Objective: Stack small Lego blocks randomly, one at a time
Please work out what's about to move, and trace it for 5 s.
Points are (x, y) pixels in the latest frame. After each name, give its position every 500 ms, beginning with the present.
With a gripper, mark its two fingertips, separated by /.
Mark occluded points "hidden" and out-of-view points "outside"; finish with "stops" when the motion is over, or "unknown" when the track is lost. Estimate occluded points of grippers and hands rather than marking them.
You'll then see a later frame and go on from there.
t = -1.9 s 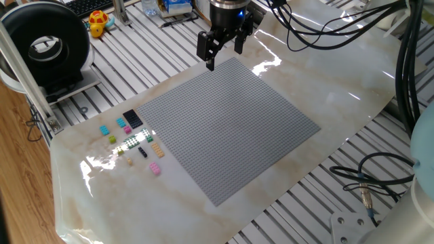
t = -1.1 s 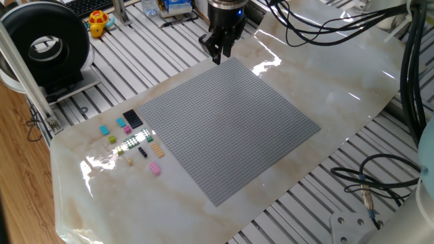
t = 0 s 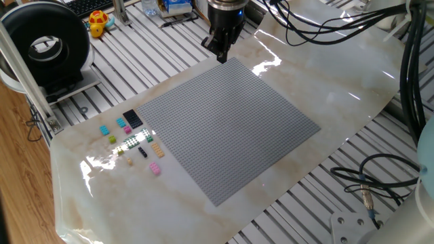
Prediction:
gripper: (218, 62)/(223, 58) (206, 64)/(213, 60) (198, 72)/(205, 68) (191, 80)/(200, 75) (180, 90)/(189, 85) (168, 102)/(179, 97) (160, 110)/(172, 104) (142, 110)/(152, 105) (137, 110)/(149, 104) (132, 108)/(143, 103) (133, 108)/(144, 103)

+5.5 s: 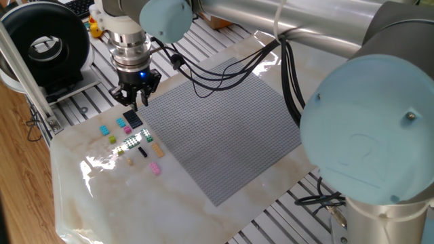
gripper: (134, 108)/(145, 103) (136, 108)/(146, 103) (139, 108)/(148, 103) (139, 108)/(149, 103) (139, 108)/(149, 103) (139, 108)/(149, 103) (139, 109)/(148, 104) (140, 108)/(149, 103) (137, 109)/(147, 103) (125, 108)/(137, 103) (124, 107)/(136, 102)

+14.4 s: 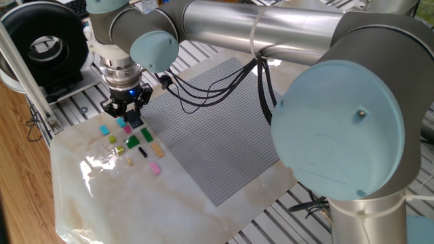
black Lego plate: (133, 119) (133, 119) (133, 119) (133, 118) (135, 116) (136, 114) (141, 112) (147, 109) (153, 106) (160, 105) (167, 103)
gripper: (125, 118)/(138, 112) (126, 118)/(139, 112) (126, 118)/(139, 112) (126, 117)/(137, 113) (132, 115)/(133, 115) (135, 111)/(135, 111) (133, 109)/(134, 108) (141, 106)/(141, 106) (149, 103)/(150, 103) (159, 98)/(159, 98) (164, 99)/(164, 98)

